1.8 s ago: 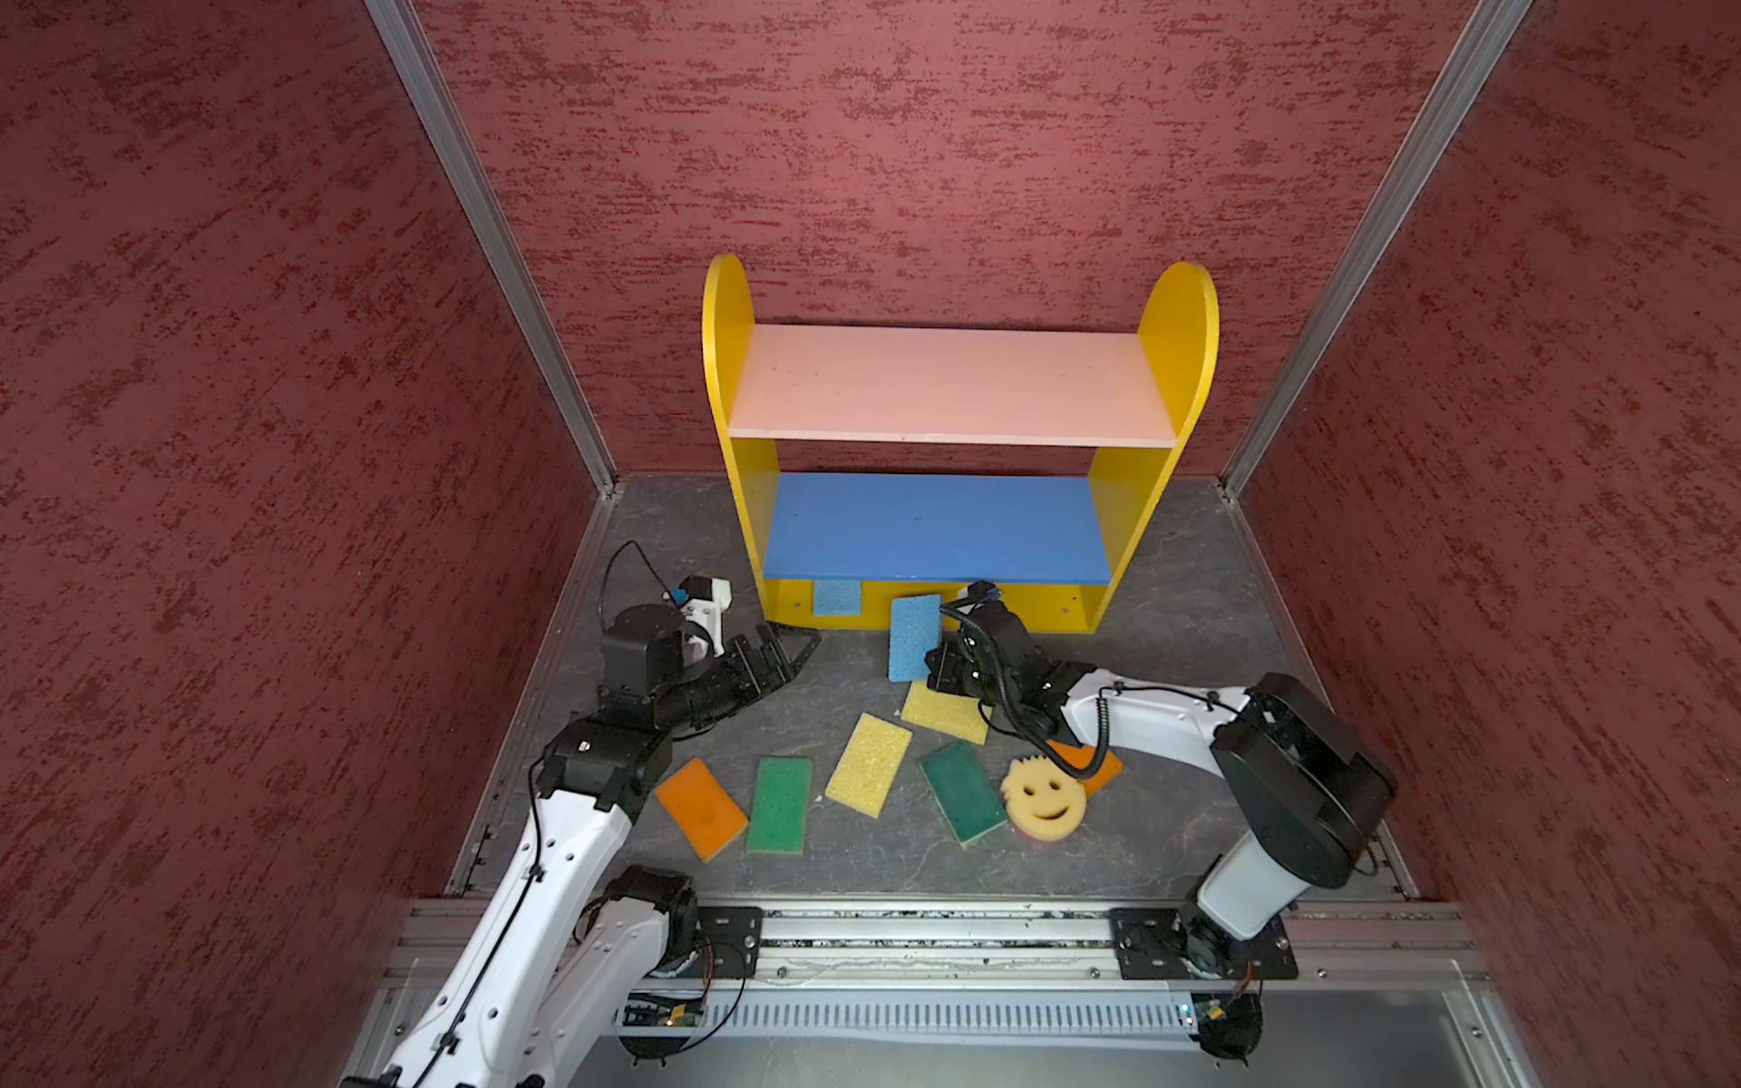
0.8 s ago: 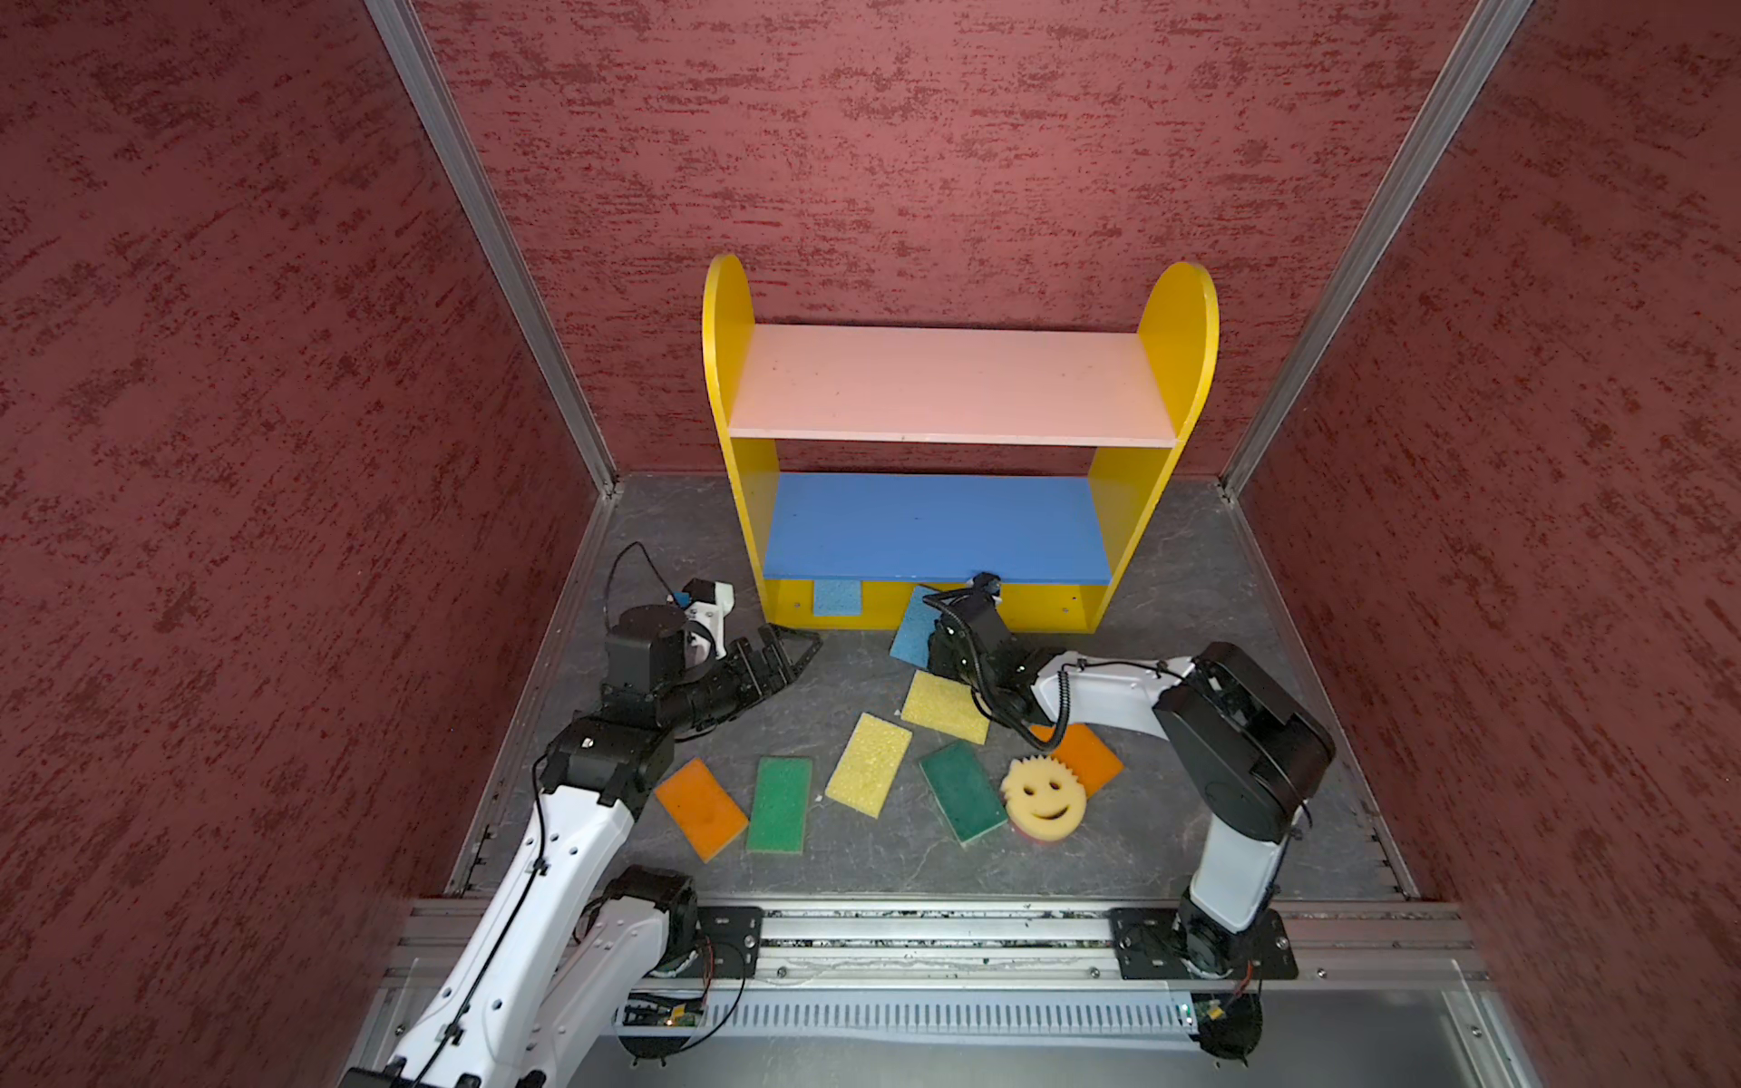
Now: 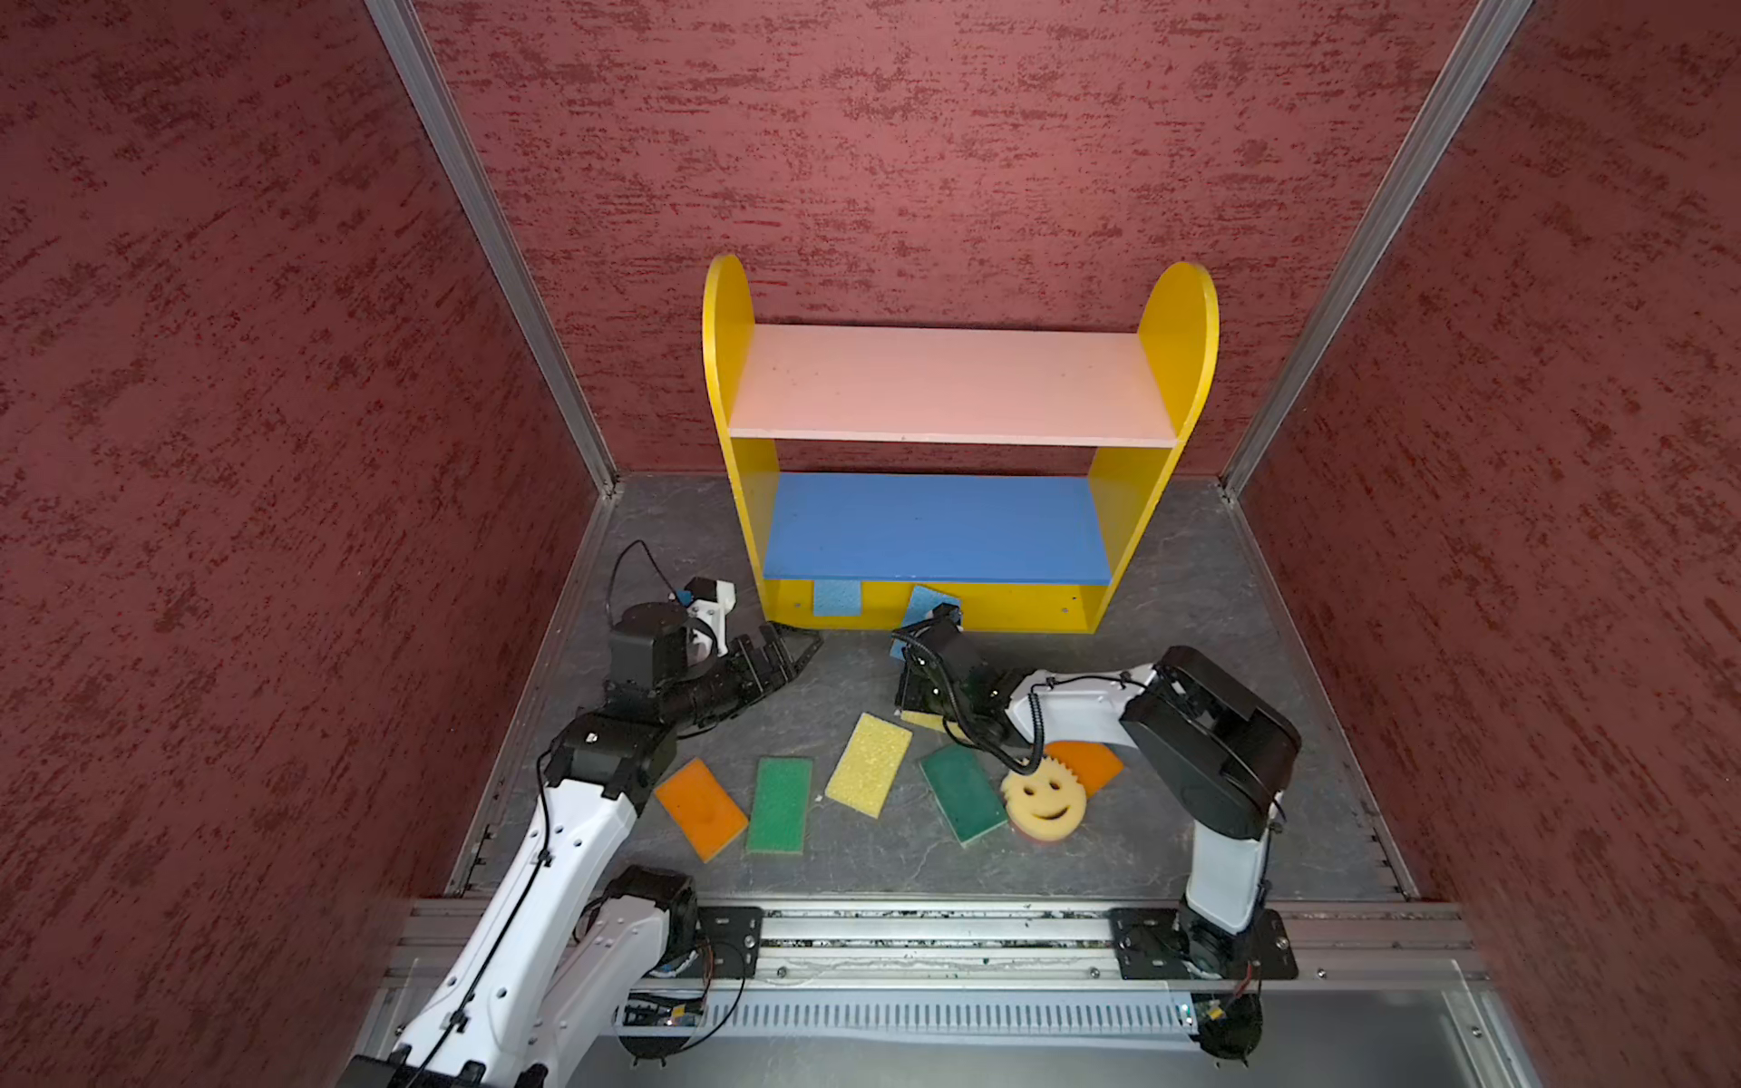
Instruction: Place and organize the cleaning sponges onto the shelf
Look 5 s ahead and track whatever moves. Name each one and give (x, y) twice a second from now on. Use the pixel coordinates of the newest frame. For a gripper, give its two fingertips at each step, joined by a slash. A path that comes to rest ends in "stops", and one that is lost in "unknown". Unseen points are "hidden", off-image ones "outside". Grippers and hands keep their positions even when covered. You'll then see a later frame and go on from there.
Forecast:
blue sponge: (925, 626) (925, 626) (925, 626) (920, 608) (918, 599) (917, 592) stops
robot's left gripper: (778, 666)/(819, 638) (777, 667)/(819, 639) (774, 666)/(816, 639) (774, 672)/(816, 644) (774, 672)/(816, 644) (773, 673)/(816, 645) (774, 674)/(817, 646) (774, 678)/(817, 649) (774, 678)/(817, 649) (771, 679)/(814, 652) (756, 694)/(802, 670)
robot's right gripper: (905, 679)/(905, 679) (943, 686)/(943, 686) (910, 671)/(910, 671) (928, 648)/(928, 648) (921, 639)/(921, 639) (913, 627)/(913, 627) (918, 624)/(918, 624) (920, 623)/(920, 623) (919, 621)/(919, 621) (919, 624)/(924, 628) (915, 623)/(931, 630)

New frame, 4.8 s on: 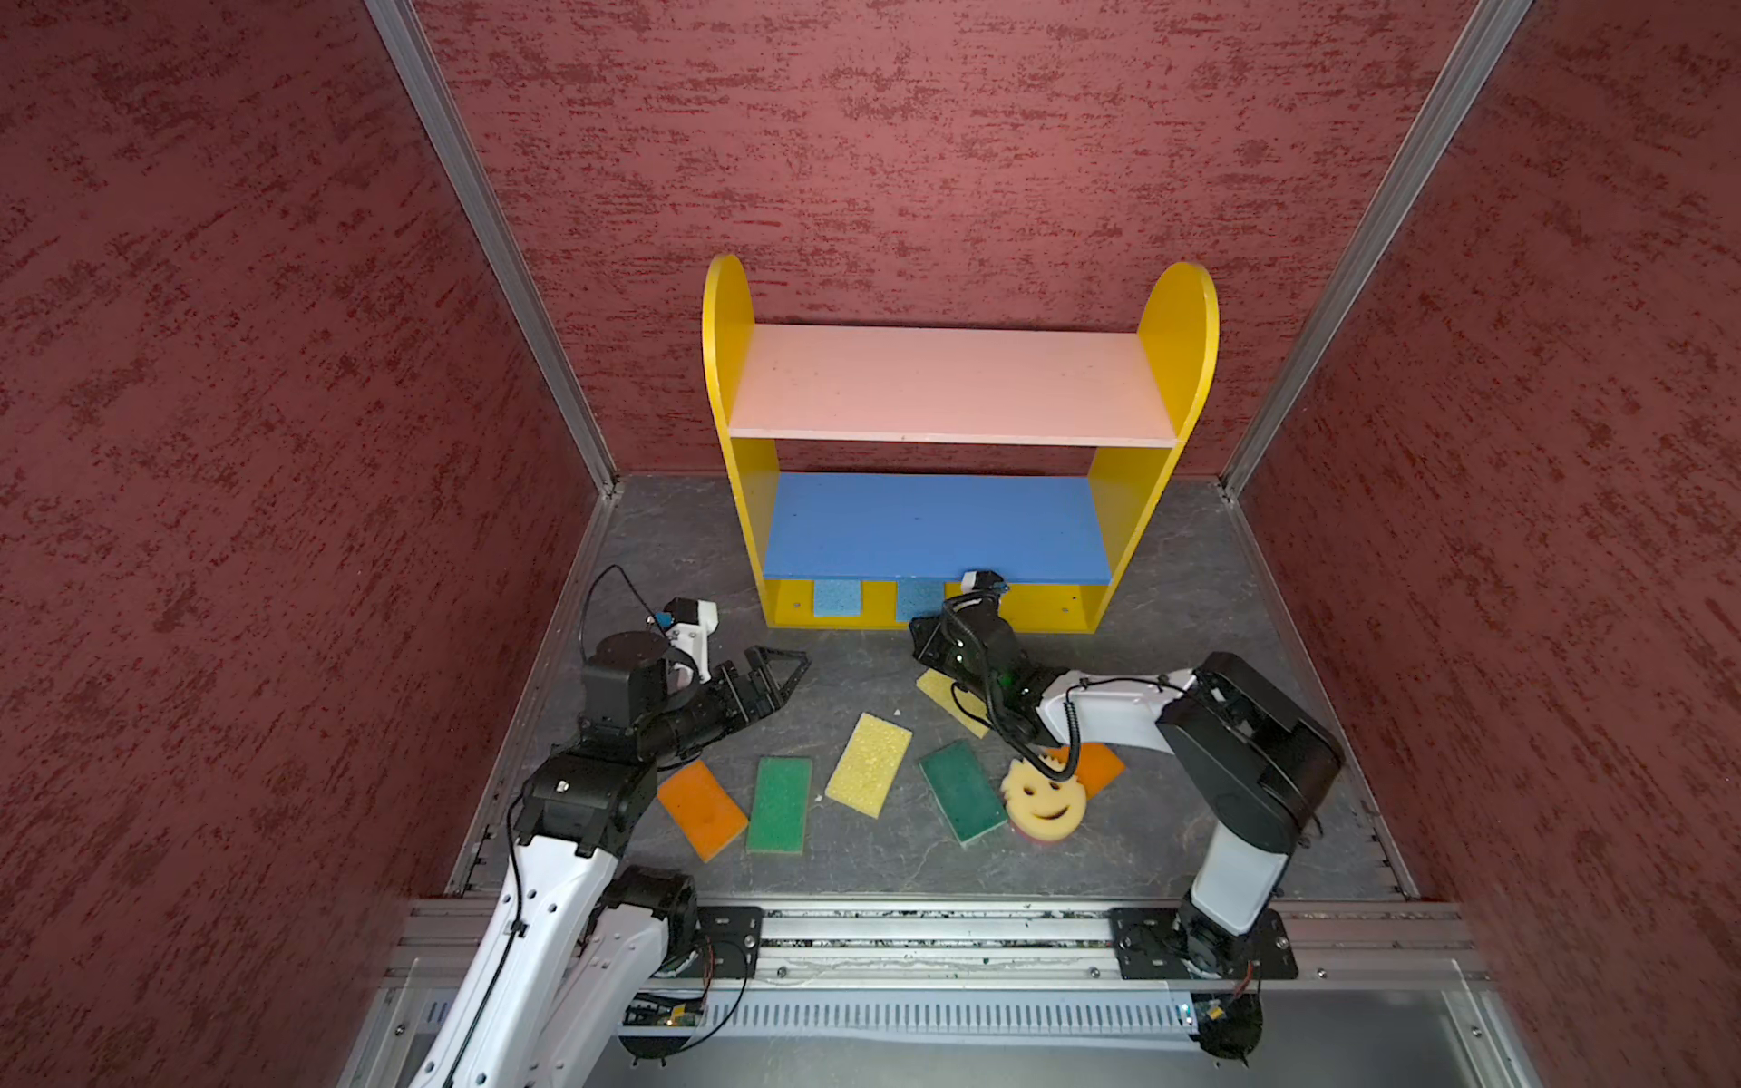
yellow sponge: (958, 702) (960, 702) (963, 702) (966, 700) (970, 693) (974, 691) (976, 691) (974, 691) (980, 692) (998, 691) (1012, 684)
robot's right gripper: (914, 621)/(921, 624) (936, 647)/(965, 656) (914, 651)/(914, 651) (913, 630)/(913, 630) (915, 617)/(915, 617) (921, 624)/(921, 624) (930, 631)/(945, 636) (951, 646)/(983, 651) (942, 661)/(998, 670) (955, 666)/(1011, 677) (984, 664)/(1036, 680)

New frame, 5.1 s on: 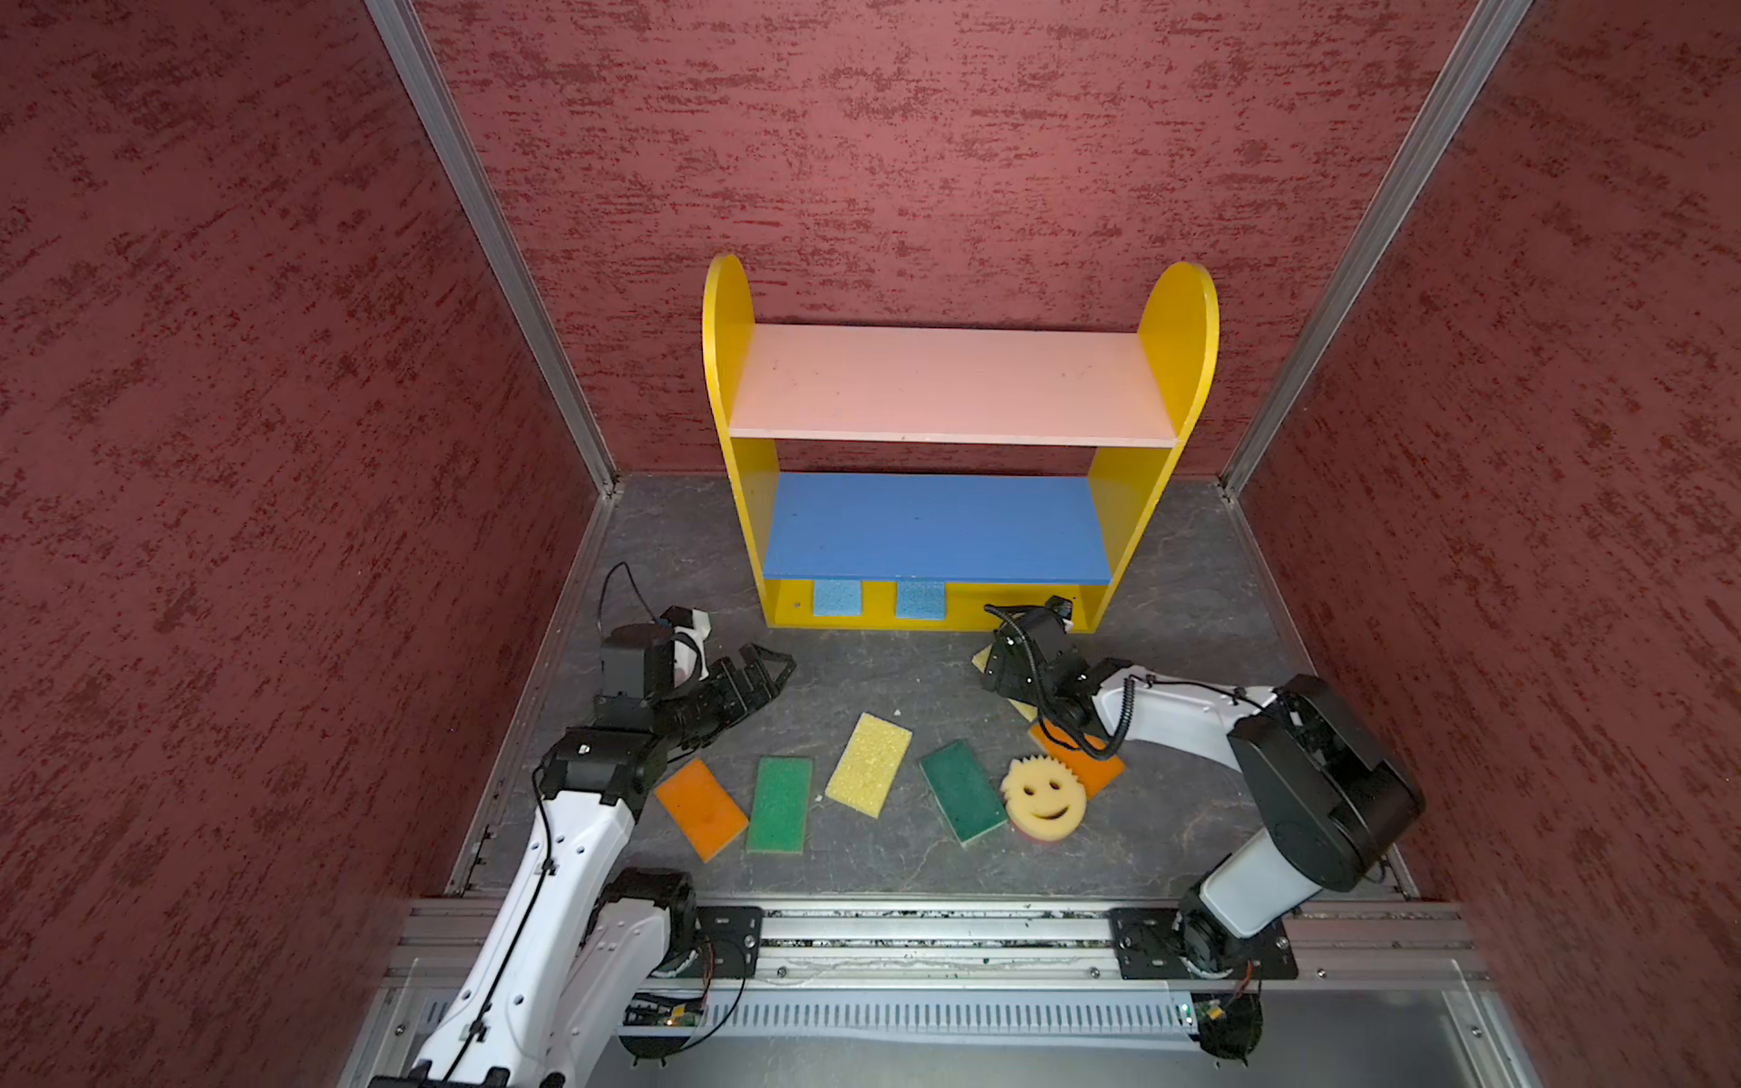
yellow sponge: (1015, 683) (1026, 683) (1022, 680) (1015, 675) (941, 669) (887, 656) stops
dark green sponge: (963, 792) (963, 792) (963, 792) (963, 792) (963, 792) (963, 792) (963, 792) (963, 792) (962, 770) (967, 728) (975, 714)
robot's left gripper: (746, 697)/(792, 663) (767, 703)/(797, 678) (787, 720)/(822, 697) (783, 720)/(822, 697) (783, 723)/(823, 698) (784, 715)/(825, 689) (775, 709)/(817, 682) stops
robot's right gripper: (992, 664)/(1047, 681) (1013, 643)/(1050, 654) (1028, 652)/(1076, 661) (999, 661)/(1041, 670) (944, 678)/(963, 681) (879, 684)/(900, 685) (840, 722)/(864, 717) (935, 738)/(972, 731) (956, 751)/(976, 748) (977, 692)/(997, 693) (987, 720)/(1018, 723)

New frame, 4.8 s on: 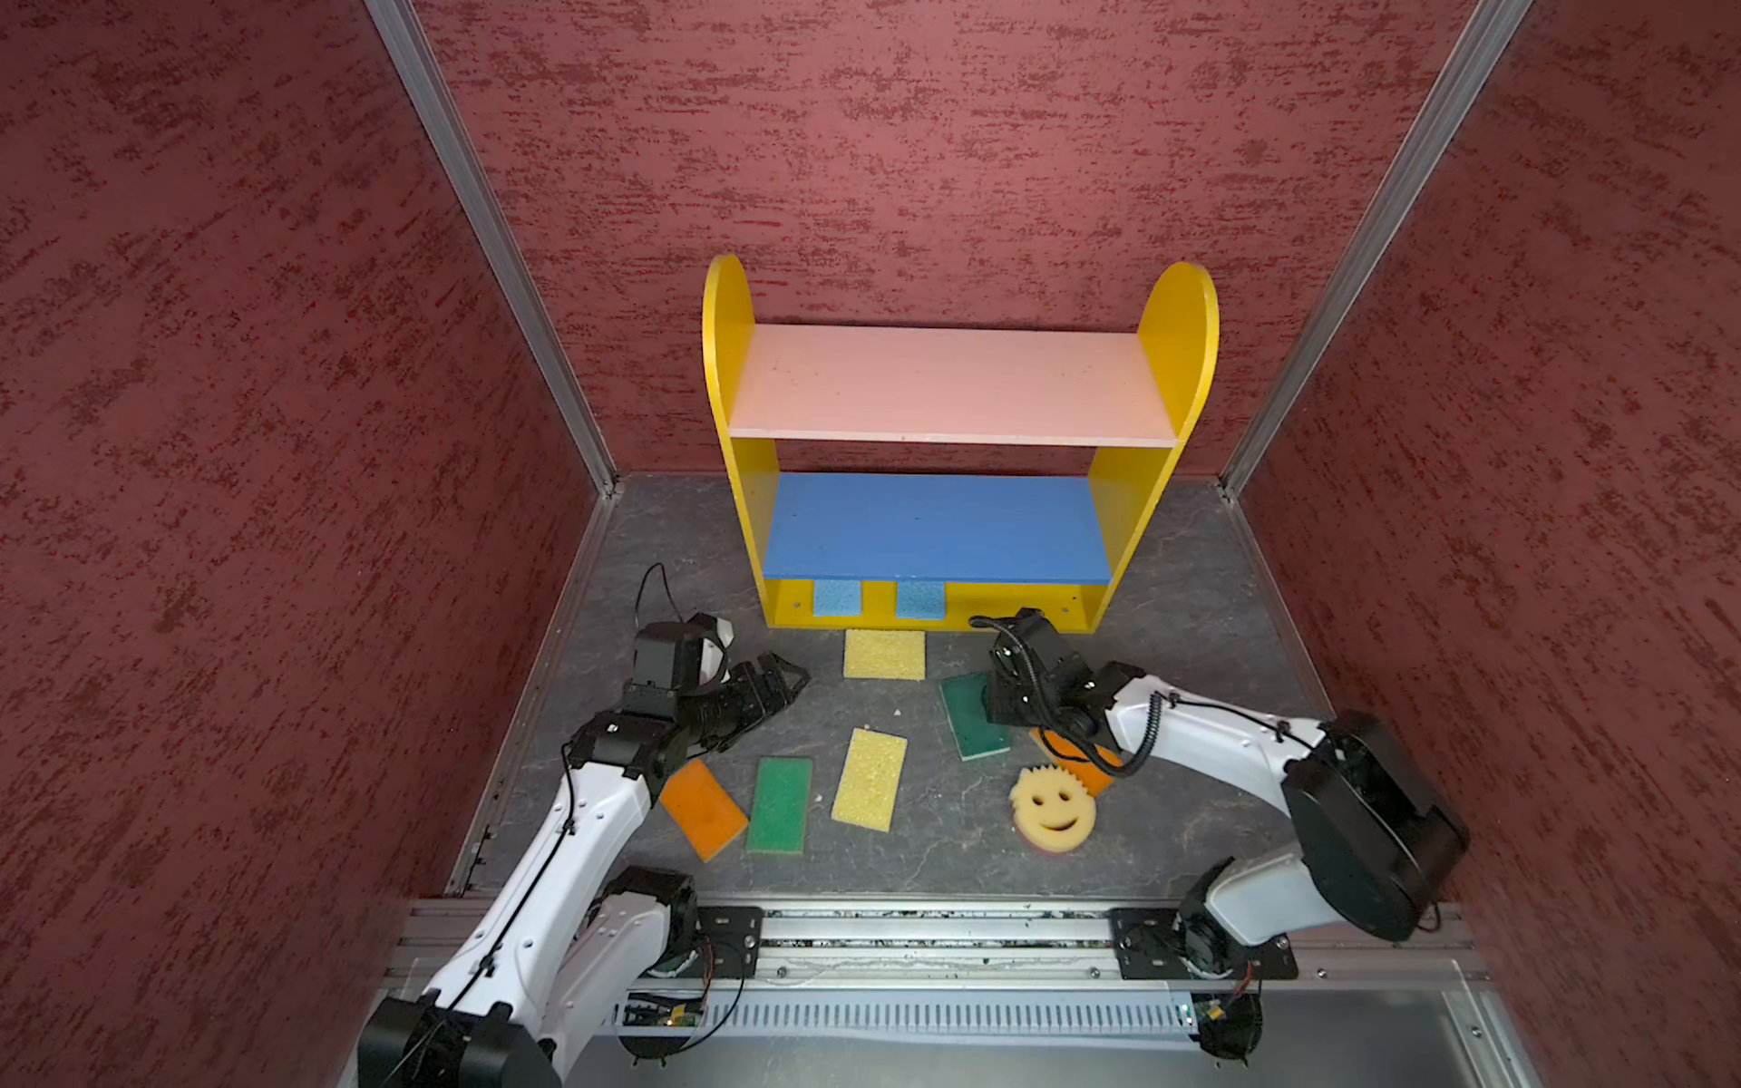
dark green sponge: (977, 715) (974, 713) (987, 676) (1001, 639) (1002, 633) (1004, 627) (1004, 626) (1004, 626) (1015, 607) stops
robot's right gripper: (983, 697)/(1013, 699) (983, 730)/(1000, 732) (1003, 712)/(1003, 712) (1024, 652)/(1024, 652) (1026, 643)/(1027, 643) (1033, 635)/(1054, 640) (1023, 674)/(1023, 674) (999, 675)/(999, 675) (997, 646)/(997, 646) (1017, 650)/(1017, 650) (1025, 653)/(1025, 653)

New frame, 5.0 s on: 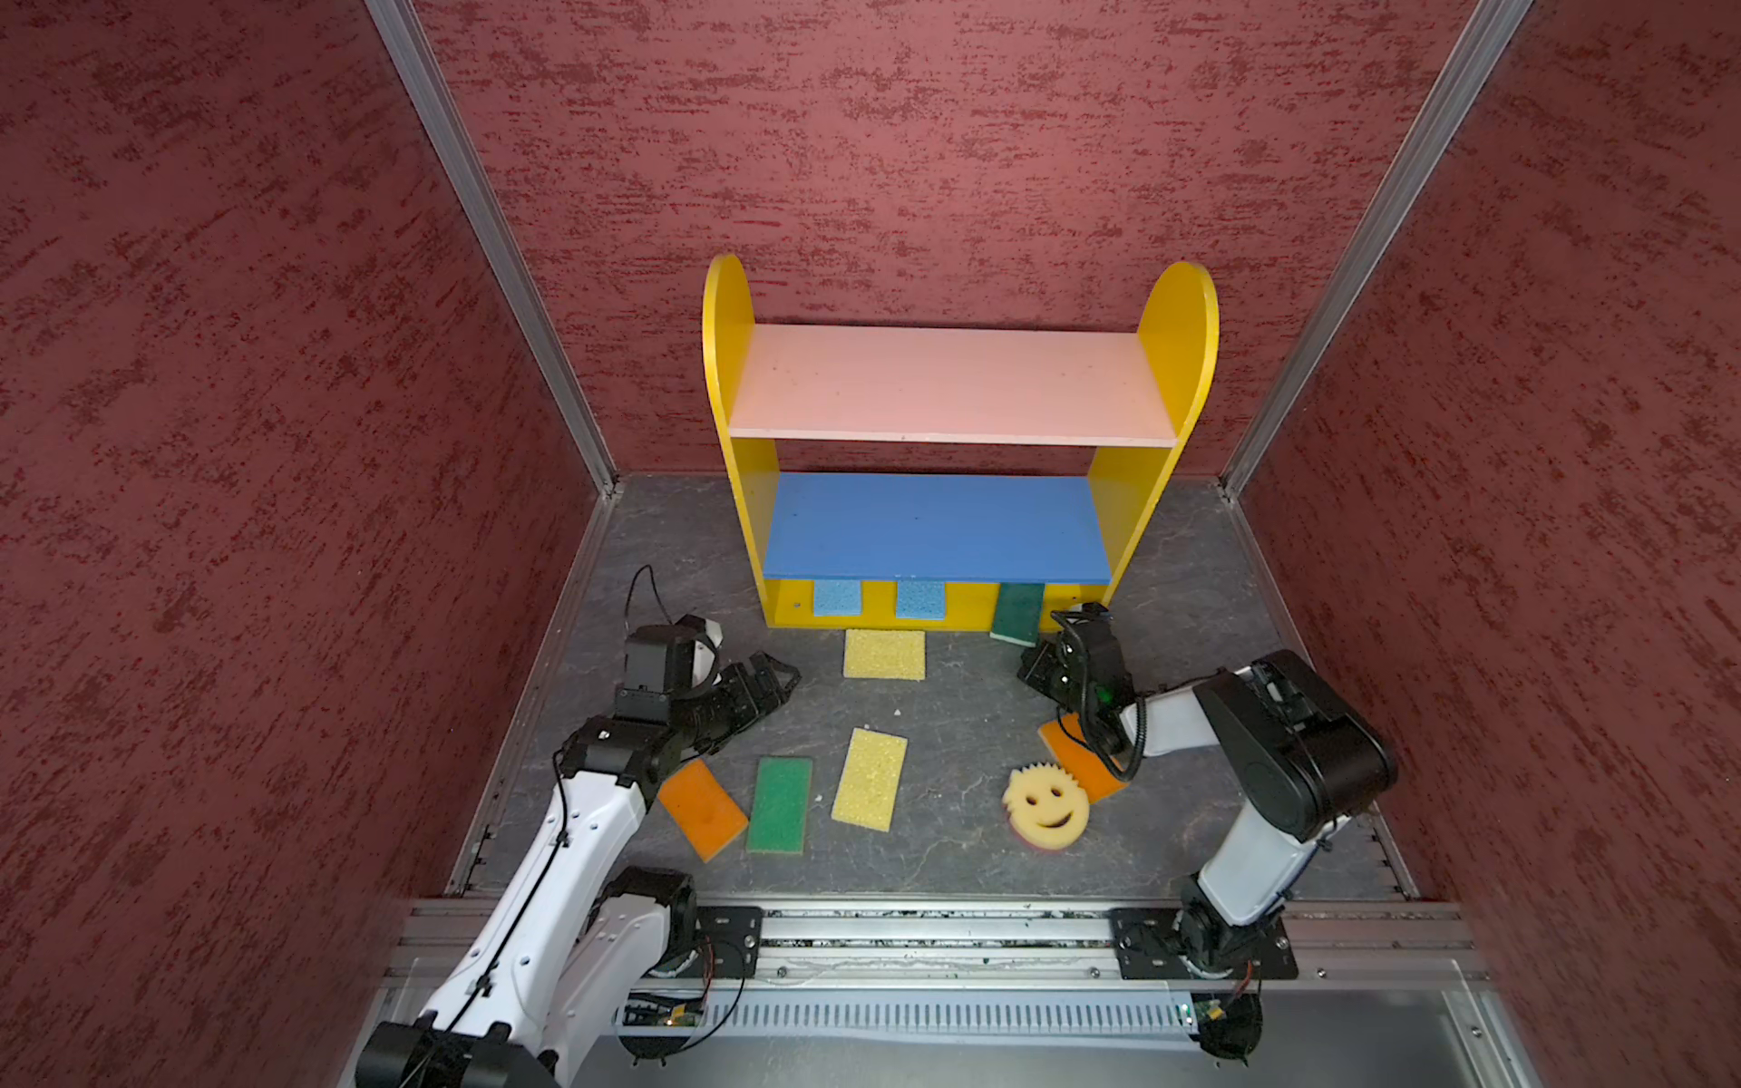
robot's right gripper: (1025, 653)/(1025, 653) (1025, 635)/(1025, 635) (1024, 632)/(1024, 632) (1025, 625)/(1025, 625) (1025, 620)/(1025, 620) (1030, 617)/(1030, 617) (1029, 614)/(1029, 614) (1032, 613)/(1032, 613) (1065, 620)/(1065, 620) (1042, 626)/(1042, 626) (1039, 614)/(1039, 614)

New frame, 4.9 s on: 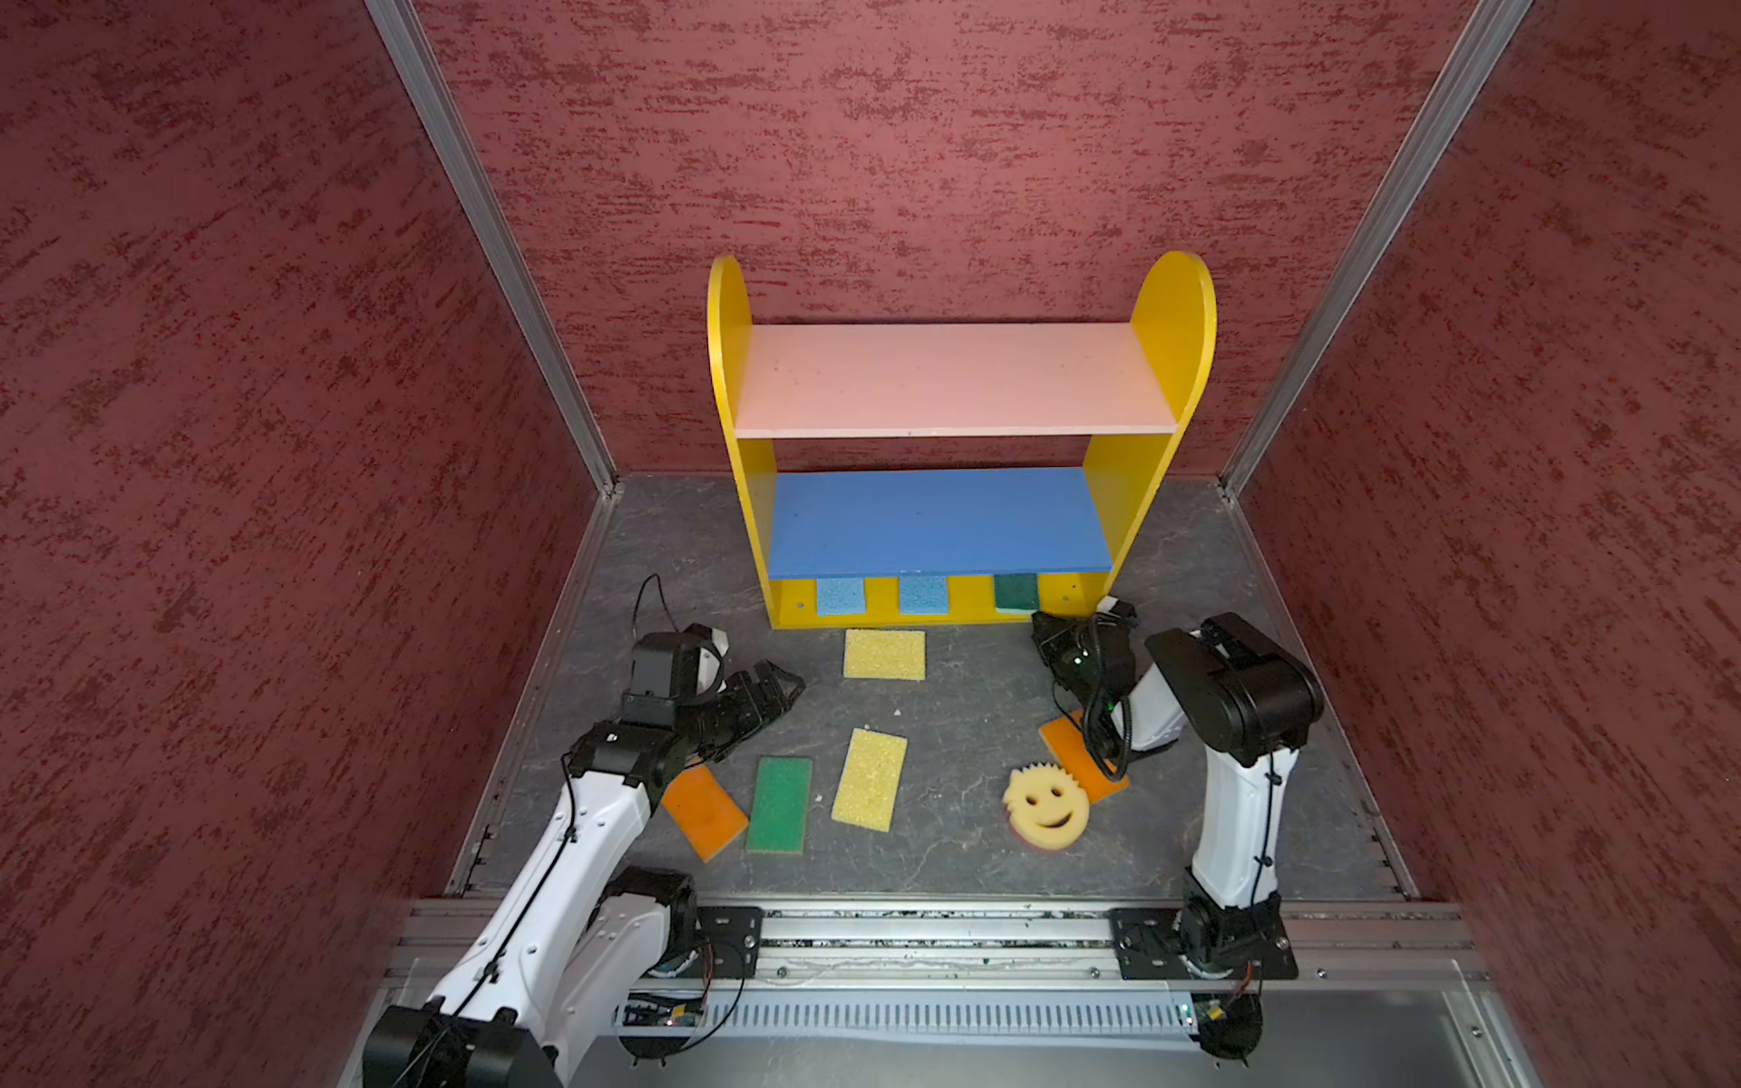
yellow sponge: (884, 653) (884, 653) (884, 653) (884, 653) (884, 653) (878, 651) (872, 657) (872, 640) (868, 662) (859, 681) (853, 663)
robot's left gripper: (758, 717)/(803, 685) (758, 718)/(803, 685) (757, 716)/(802, 683) (753, 715)/(799, 684) (748, 728)/(796, 697) (749, 725)/(796, 695) (747, 719)/(795, 687) (747, 692)/(793, 659) (775, 660)/(812, 634) (836, 679)/(859, 667) (848, 658)/(851, 657)
robot's right gripper: (1038, 614)/(1038, 614) (1040, 610)/(1040, 610) (1035, 619)/(1035, 619) (1009, 608)/(1025, 615) (907, 668)/(942, 669) (894, 661)/(921, 666) (903, 664)/(903, 664) (915, 621)/(915, 621) (920, 654)/(920, 654) (900, 658)/(900, 658) (897, 655)/(919, 643)

